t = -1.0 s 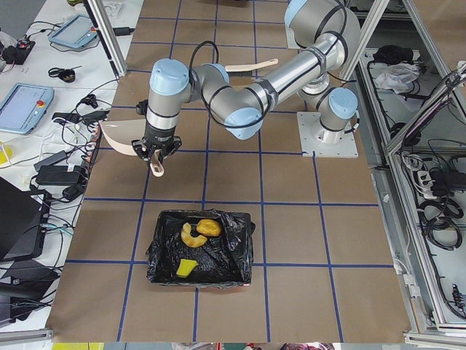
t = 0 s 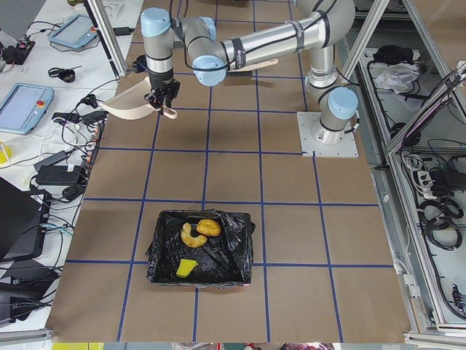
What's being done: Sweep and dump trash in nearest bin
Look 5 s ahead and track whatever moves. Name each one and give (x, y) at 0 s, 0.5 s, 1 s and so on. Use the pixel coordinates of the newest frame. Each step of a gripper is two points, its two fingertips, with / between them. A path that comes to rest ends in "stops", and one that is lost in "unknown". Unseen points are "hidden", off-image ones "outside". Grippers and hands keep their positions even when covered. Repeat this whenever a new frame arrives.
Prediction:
beige dustpan: (134, 102) (146, 91) (159, 79) (166, 73) (170, 72) (173, 71) (176, 69) (178, 68) stops
robot's left gripper: (162, 114)/(168, 110) (175, 91)/(180, 86) (186, 79)/(190, 74) (192, 68)/(194, 63) (194, 62)/(195, 58) (197, 65)/(198, 61) (201, 63)/(202, 58) (203, 62)/(204, 58) stops

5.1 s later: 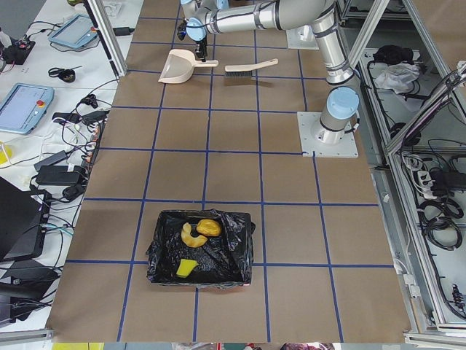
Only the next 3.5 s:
robot's left gripper: (204, 62)/(206, 57) (202, 63)/(205, 52) (192, 68)/(197, 59) (188, 68)/(192, 58) (193, 67)/(195, 55) (200, 68)/(199, 52) (211, 57)/(210, 42) (214, 55)/(215, 41)

